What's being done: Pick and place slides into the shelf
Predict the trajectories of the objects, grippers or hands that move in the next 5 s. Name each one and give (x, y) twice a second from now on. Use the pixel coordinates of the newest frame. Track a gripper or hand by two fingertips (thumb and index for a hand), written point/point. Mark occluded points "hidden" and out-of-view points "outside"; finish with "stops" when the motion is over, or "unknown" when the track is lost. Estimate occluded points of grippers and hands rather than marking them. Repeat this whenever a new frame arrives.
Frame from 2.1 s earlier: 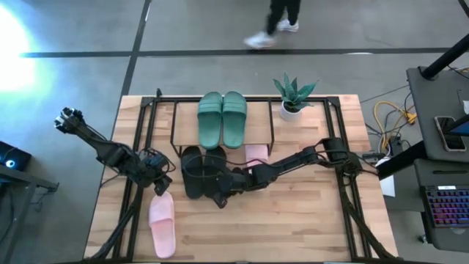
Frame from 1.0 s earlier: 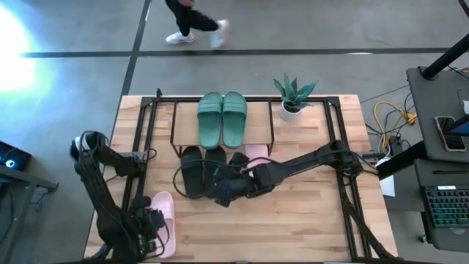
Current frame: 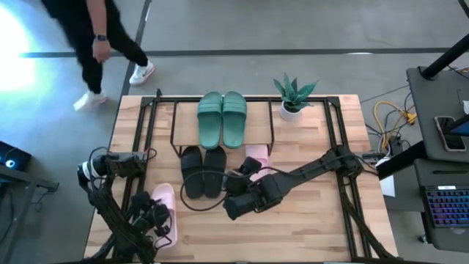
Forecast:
pink slide: (164, 216) (165, 210) (173, 210) (186, 213) (198, 215) (216, 213) (230, 201) (236, 179) (236, 171) stops
passerby's hand: (95, 57)/(100, 62) (76, 92)/(82, 98) outside outside outside outside outside outside outside outside outside
robot's left gripper: (160, 200)/(164, 206) (162, 195)/(166, 200) (165, 194)/(165, 194) (174, 205)/(174, 205) (194, 201)/(194, 201) (224, 199)/(224, 199) (236, 182)/(236, 182) (236, 158)/(236, 158) (241, 155)/(241, 155) (238, 152)/(238, 152) (236, 151)/(236, 151)
robot's right gripper: (227, 182)/(234, 170) (226, 182)/(234, 170) (227, 182)/(234, 171) (218, 186)/(225, 177) (225, 188)/(234, 178) (235, 183)/(244, 176) (242, 185)/(251, 177) (248, 186)/(257, 178) (248, 188)/(257, 179) stops

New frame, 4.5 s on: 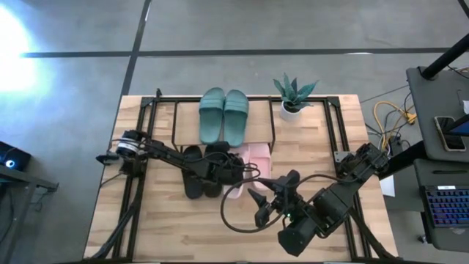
pink slide: (235, 169) (236, 170) (237, 171) (237, 173) (237, 178) (237, 183) (237, 184) (237, 181) (238, 170) (238, 168) (237, 161)
robot's left gripper: (238, 152)/(238, 152) (236, 151)/(236, 151) (238, 155)/(240, 161) (235, 163)/(236, 170) (229, 162)/(231, 170) (203, 201)/(203, 205) (183, 220)/(183, 220) (180, 223)/(180, 223) (179, 220)/(179, 220) (183, 207)/(183, 207) (194, 192)/(194, 192)
robot's right gripper: (249, 188)/(258, 179) (250, 190)/(258, 180) (250, 190)/(258, 180) (250, 198)/(258, 188) (258, 202)/(266, 193) (262, 228)/(267, 225) (247, 225)/(247, 225) (235, 213)/(235, 213) (236, 194)/(236, 194) (226, 200)/(226, 200) (231, 205)/(231, 205)

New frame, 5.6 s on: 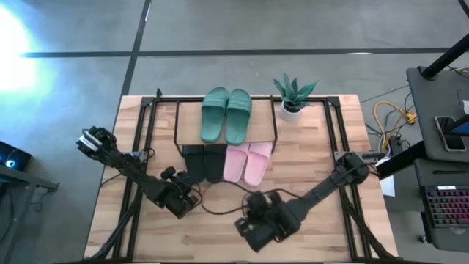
pink slide: (236, 155) (236, 155) (236, 155) (236, 155) (236, 155) (236, 155) (236, 155) (236, 155) (236, 154) (237, 150) (237, 145)
black slide: (194, 156) (194, 156) (194, 156) (194, 156) (194, 156) (194, 155) (195, 151) (195, 147) stops
robot's left gripper: (191, 184)/(191, 184) (194, 192)/(194, 192) (187, 198)/(187, 198) (188, 197)/(188, 197) (188, 195)/(188, 195) (193, 191)/(193, 191) (193, 175)/(193, 175) (199, 186)/(199, 186) (197, 201)/(197, 201) (198, 200)/(198, 200) (203, 196)/(203, 196)
robot's right gripper: (245, 208)/(245, 208) (267, 227)/(267, 227) (252, 202)/(253, 202) (256, 186)/(256, 186) (261, 180)/(261, 180) (258, 183)/(258, 183) (260, 186)/(260, 186) (248, 197)/(248, 197) (235, 190)/(235, 190) (241, 175)/(241, 175) (233, 179)/(233, 178)

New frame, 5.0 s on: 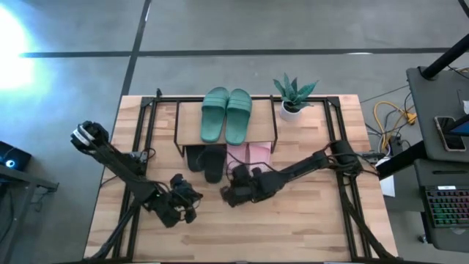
black slide: (215, 157) (215, 152) (216, 146) (216, 143) stops
robot's left gripper: (203, 196)/(203, 196) (215, 186)/(215, 186) (218, 169)/(218, 169) (214, 186)/(214, 186) (202, 173)/(202, 173) (199, 167)/(199, 167) (224, 179)/(224, 179) (226, 169)/(226, 169) (225, 166)/(225, 166) (240, 170)/(240, 170) (238, 168)/(238, 168)
robot's right gripper: (233, 179)/(233, 178) (240, 206)/(240, 205) (254, 203)/(254, 203) (254, 203)/(254, 203) (254, 203)/(254, 203) (254, 204)/(254, 204) (262, 214)/(262, 213) (270, 218)/(270, 218) stops

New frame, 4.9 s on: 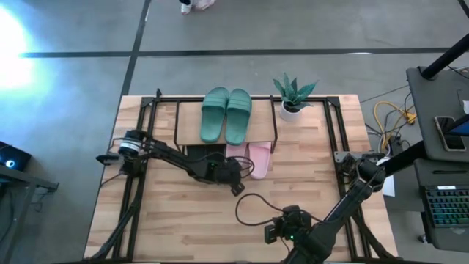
pink slide: (259, 153) (259, 153) (259, 153) (259, 153) (260, 150) (260, 143) stops
robot's left gripper: (239, 171)/(239, 171) (241, 167)/(241, 167) (219, 211)/(219, 211) (207, 215)/(207, 215) (208, 214)/(208, 214) (208, 212)/(208, 213) (224, 208)/(224, 208) (199, 151)/(199, 151) (184, 153)/(184, 153) (183, 164)/(183, 164) (186, 160)/(186, 160)
robot's right gripper: (273, 218)/(274, 218) (272, 216)/(273, 216) (259, 203)/(260, 203) (258, 186)/(258, 186) (260, 173)/(261, 173) (253, 167)/(253, 167) (252, 204)/(253, 204) (247, 174)/(247, 174) (277, 140)/(277, 140) (275, 145)/(275, 144) (271, 143)/(271, 143)

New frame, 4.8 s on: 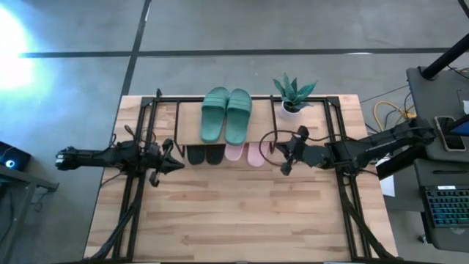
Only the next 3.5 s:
robot's left gripper: (184, 168)/(184, 168) (186, 159)/(186, 159) (186, 153)/(186, 153) stops
robot's right gripper: (274, 145)/(274, 144) (278, 150)/(278, 149) (298, 143)/(298, 142) (296, 145)/(296, 145) (294, 148)/(294, 148) stops

